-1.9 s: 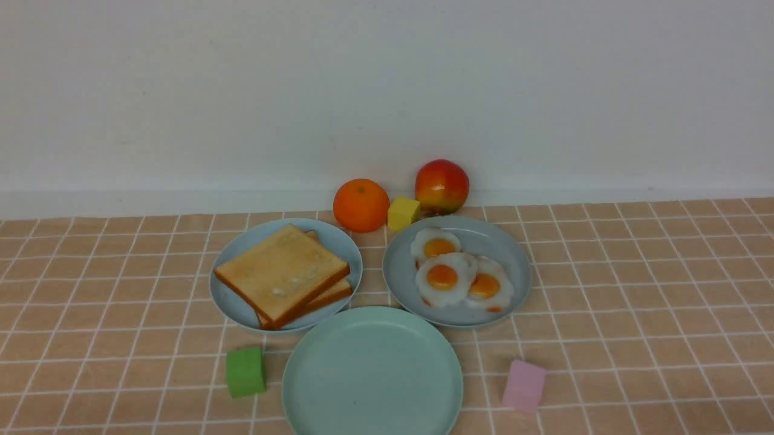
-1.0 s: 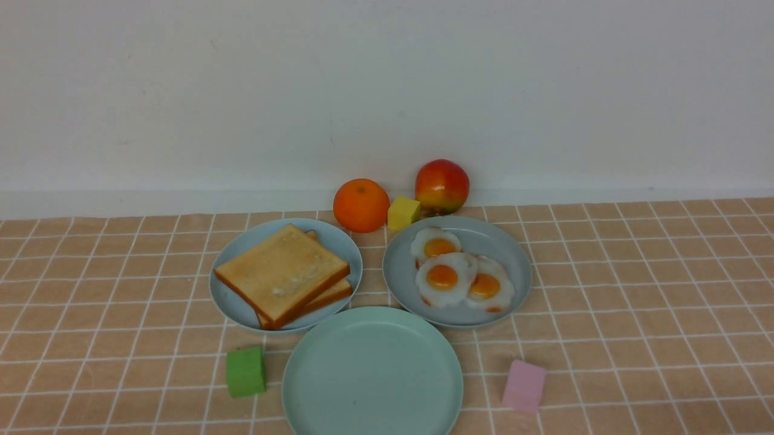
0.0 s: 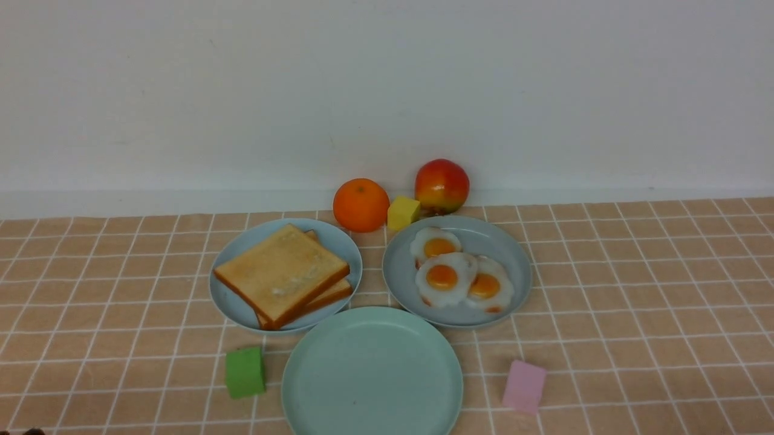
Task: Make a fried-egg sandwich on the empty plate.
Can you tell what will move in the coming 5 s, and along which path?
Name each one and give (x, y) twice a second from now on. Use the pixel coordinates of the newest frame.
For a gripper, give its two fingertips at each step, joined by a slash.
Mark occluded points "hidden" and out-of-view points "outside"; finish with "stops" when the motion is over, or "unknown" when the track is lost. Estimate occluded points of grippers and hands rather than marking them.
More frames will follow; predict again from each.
robot's left gripper: outside outside/(24, 424) outside outside (150, 299)/(175, 281) (228, 289)/(246, 275) (243, 284)/(261, 272) (227, 301)/(247, 290) (235, 293)/(255, 277) (233, 290)/(257, 271) (238, 301)/(260, 283)
robot's right gripper: outside outside outside outside outside (604, 345)/(618, 343) (602, 358)/(616, 355) stops

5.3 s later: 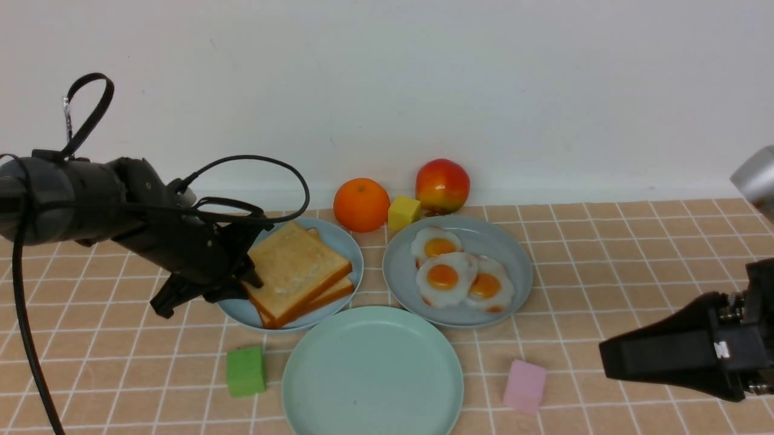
slice of toast: (291, 269) (277, 217) (344, 310) (383, 369) (378, 377) (375, 383) stops
robot's left gripper: (247, 294)/(255, 286) (226, 217)/(233, 211) (262, 280)/(269, 276) (339, 359)/(346, 357) (323, 355)/(350, 349) (250, 241)/(290, 232) (216, 275)/(216, 276) (211, 288)/(211, 288) (216, 288)/(216, 288) (270, 332)/(270, 332) (268, 333)/(268, 333)
robot's right gripper: (604, 360)/(617, 357) (604, 361)/(618, 358) (604, 356)/(618, 353) (608, 363)/(623, 359) (610, 356)/(626, 352) (632, 299)/(652, 297) (596, 237)/(625, 239) (466, 208)/(499, 208) (460, 249)/(488, 250) (458, 265)/(482, 268) (463, 264)/(477, 267)

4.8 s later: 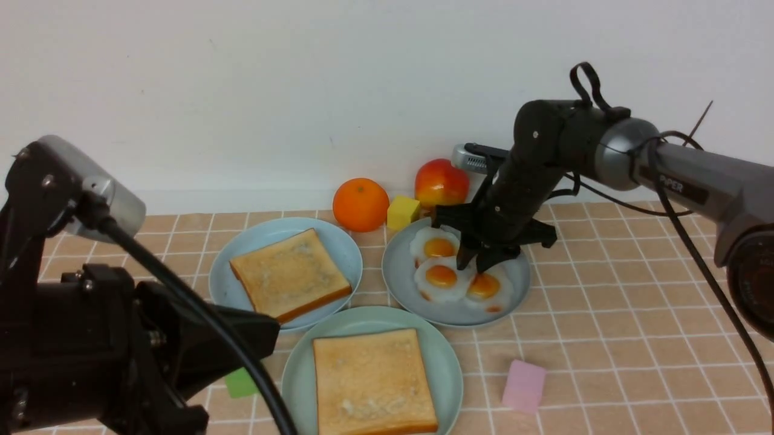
fried egg: (445, 278) (444, 280) (444, 280) (444, 280) (445, 280) (447, 280) (386, 286) (356, 359) (356, 341) (368, 363) (368, 370)
robot's left gripper: (268, 333)/(268, 333) (268, 333)/(268, 333) (267, 332)/(269, 333) (267, 329)/(268, 331) (267, 329)/(270, 332) (267, 331)/(270, 334) (267, 332)/(271, 336) (267, 337)/(272, 342) (266, 336)/(273, 343) (265, 331)/(273, 339) (263, 281)/(276, 285)
robot's right gripper: (460, 265)/(476, 268) (473, 253)/(473, 254) (480, 235)/(481, 236) (463, 256)/(485, 263) (468, 277)/(478, 280) (473, 270)/(477, 270) (411, 267)/(415, 266) (377, 343)/(381, 342) (380, 318)/(383, 317) (392, 341)/(396, 340) (383, 316)/(414, 308)

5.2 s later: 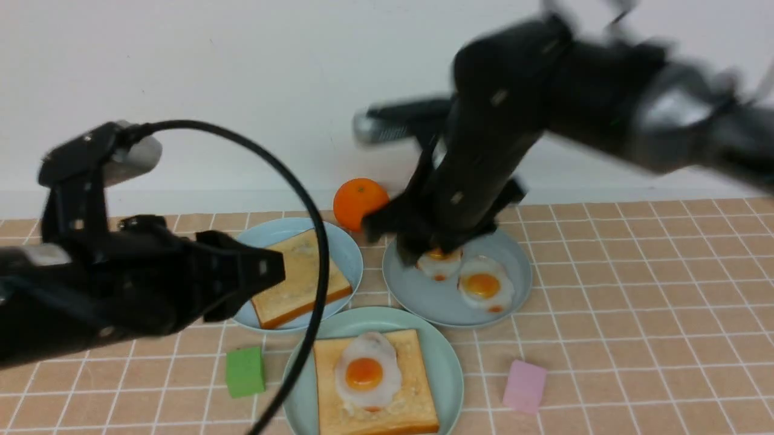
slice of toast: (291, 278) (291, 278) (296, 281) (320, 297) (343, 312) (367, 336) (380, 366) stops
robot's left gripper: (259, 268)/(280, 264) (231, 291)/(263, 270) (246, 300)/(275, 280) (264, 304)/(269, 301) (240, 207)/(244, 205) (322, 359)/(326, 358) (327, 389)/(348, 380) (249, 323)/(298, 310) (192, 398)/(192, 398) outside outside
robot's right gripper: (407, 251)/(442, 241) (506, 156)/(534, 147) (560, 319)/(583, 302) (562, 331)/(585, 313) (569, 345)/(591, 327) (567, 349)/(589, 331) (565, 354)/(588, 336) (690, 241)/(691, 241) outside outside outside

